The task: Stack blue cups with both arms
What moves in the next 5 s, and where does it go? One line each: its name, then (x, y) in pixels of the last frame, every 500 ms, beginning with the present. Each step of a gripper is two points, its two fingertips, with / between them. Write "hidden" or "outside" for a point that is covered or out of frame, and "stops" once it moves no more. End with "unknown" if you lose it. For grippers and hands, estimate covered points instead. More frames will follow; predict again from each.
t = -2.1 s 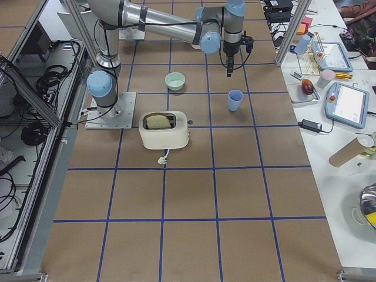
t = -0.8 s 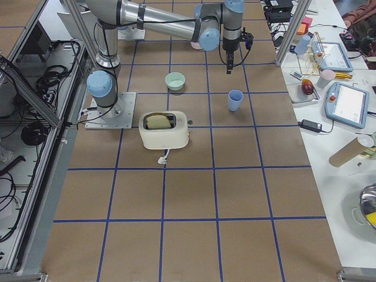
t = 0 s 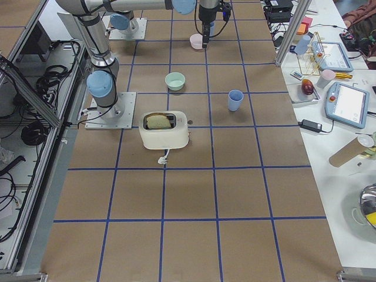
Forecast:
blue cup: (210, 28) (210, 28) (210, 28) hidden hidden (192, 33) hidden hidden hidden (184, 55) (184, 55)
robot's left gripper: (212, 6)/(213, 13) (212, 22)/(212, 30) (210, 28)/(211, 31) (212, 24)/(211, 25) (212, 19)/(212, 19) (195, 32)/(195, 32) (178, 46)/(178, 46) (176, 51)/(176, 51) (177, 52)/(177, 53) (183, 51)/(183, 52) (186, 53)/(186, 54)
robot's right gripper: (204, 36)/(204, 48) (201, 36)/(201, 47) (201, 37)/(201, 49) (207, 45)/(207, 57) (229, 65)/(231, 78) (241, 86)/(244, 100) (237, 95)/(240, 108) (235, 99)/(237, 112) (234, 102)/(236, 112) (235, 106)/(235, 107) (236, 102)/(236, 103)

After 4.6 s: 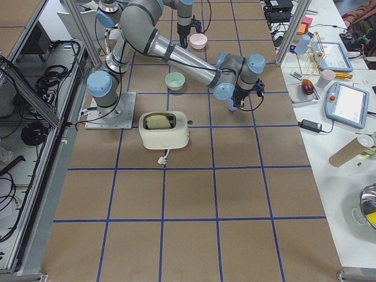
blue cup: (234, 100) (234, 96) (234, 92) (231, 84) (216, 65) (200, 46) (193, 41) (189, 42) (185, 42) (183, 46) (183, 49)
robot's left gripper: (183, 51)/(184, 52) (186, 54)/(186, 54) (187, 53)/(189, 57) (191, 27)/(195, 36) outside/(199, 3) outside stops
robot's right gripper: (235, 105)/(235, 106) (236, 101)/(237, 102) (236, 98)/(236, 98) (234, 89)/(234, 90) (222, 65)/(222, 65) (201, 47)/(201, 48) (190, 43)/(190, 43) (187, 43)/(187, 44) (185, 45)/(185, 45) (187, 45)/(187, 45) (189, 41)/(189, 49)

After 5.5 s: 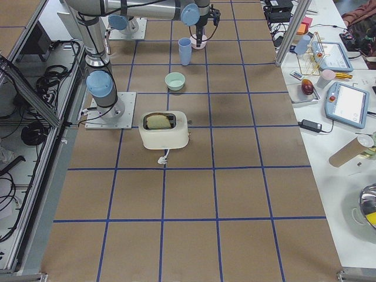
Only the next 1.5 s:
robot's right gripper: (198, 36)/(198, 47) (204, 36)/(206, 48) (203, 37)/(205, 49) (199, 35)/(201, 47)

